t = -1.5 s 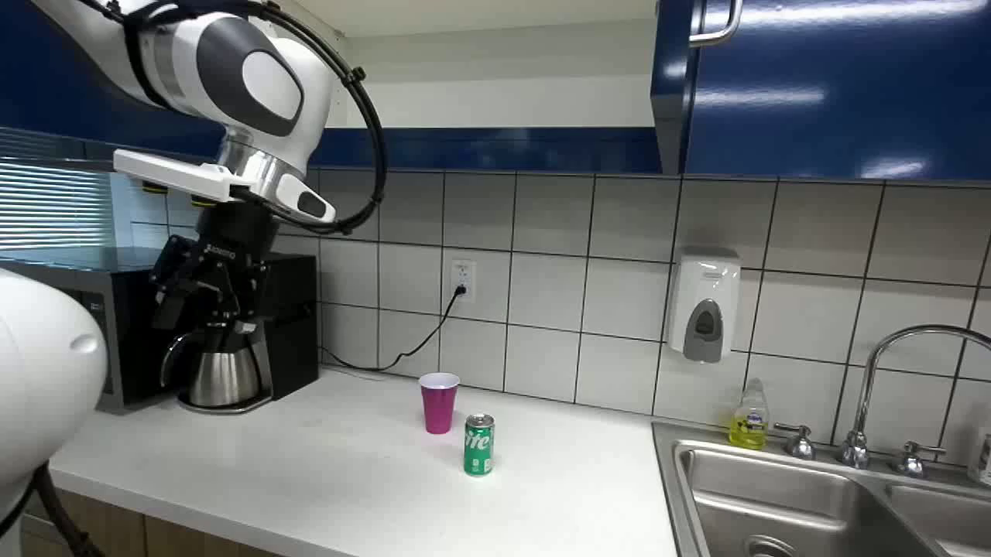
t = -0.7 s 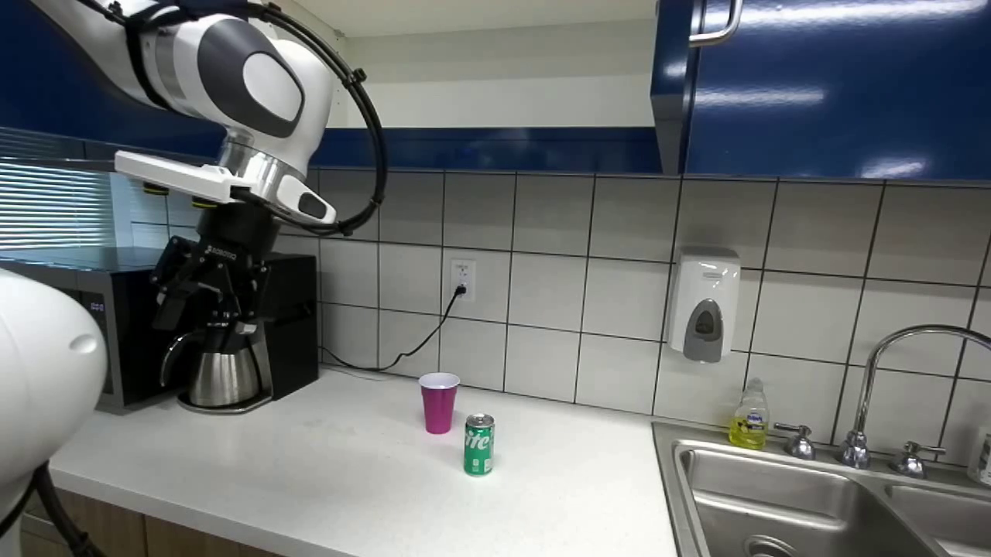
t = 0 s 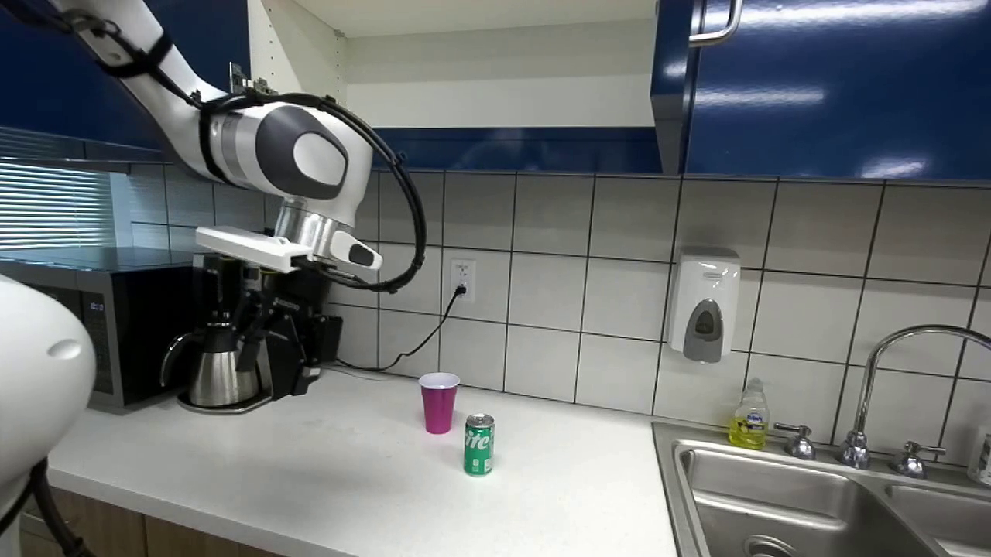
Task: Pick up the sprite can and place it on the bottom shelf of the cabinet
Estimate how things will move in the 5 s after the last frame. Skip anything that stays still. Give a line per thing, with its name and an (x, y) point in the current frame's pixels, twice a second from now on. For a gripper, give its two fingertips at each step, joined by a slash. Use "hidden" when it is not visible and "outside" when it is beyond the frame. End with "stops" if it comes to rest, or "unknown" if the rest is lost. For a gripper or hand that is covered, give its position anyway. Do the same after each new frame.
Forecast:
gripper: (297, 392)/(244, 372) (361, 437)/(314, 418) (409, 464)/(365, 447) (442, 469)/(399, 455) (463, 462)/(422, 451) (478, 455)/(439, 445) (491, 453)/(452, 443) (494, 452)/(456, 443) (497, 448)/(460, 439) (492, 451)/(467, 445) (492, 450)/(468, 444)

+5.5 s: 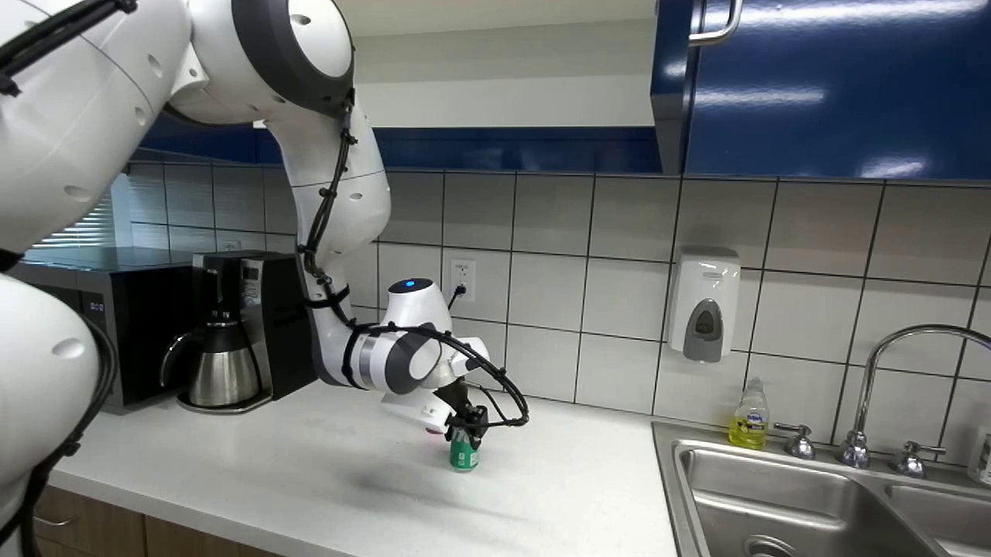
green Sprite can: (465, 441) (449, 418) (435, 394) (414, 365) (383, 326) (357, 286) (344, 244) (338, 198) (337, 162) (337, 129) (336, 96)
gripper: (476, 444)/(451, 438) (460, 422)/(435, 417) (450, 398)/(424, 394) (429, 367)/(403, 365) (399, 322)/(372, 320) (369, 286)/(342, 283) (357, 244)/(329, 242) (352, 197)/(324, 196) (344, 156)/(316, 155) (344, 119)/(316, 119) (348, 97)/(321, 97)

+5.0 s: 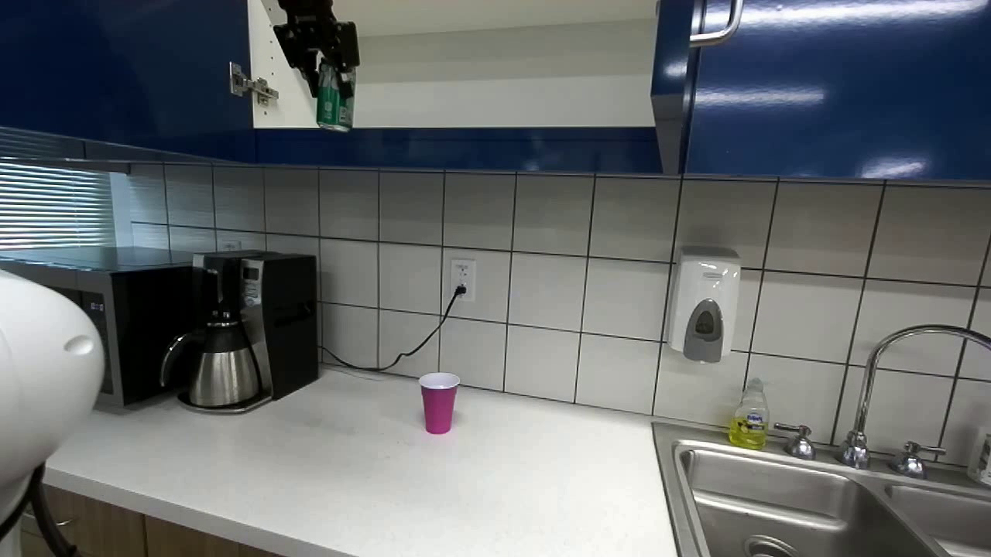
green Sprite can: (336, 96) (342, 89) (348, 83) (357, 86) (369, 94) (379, 100) stops
gripper: (348, 97)/(321, 97) (353, 86)/(326, 85) (358, 82)/(332, 81) (367, 83)/(343, 83) (379, 94)/(357, 94) (389, 102)/(367, 103) (395, 98)/(365, 99) (395, 95)/(363, 95) (384, 92)/(351, 91) (369, 79)/(335, 80) (343, 85)/(305, 86)

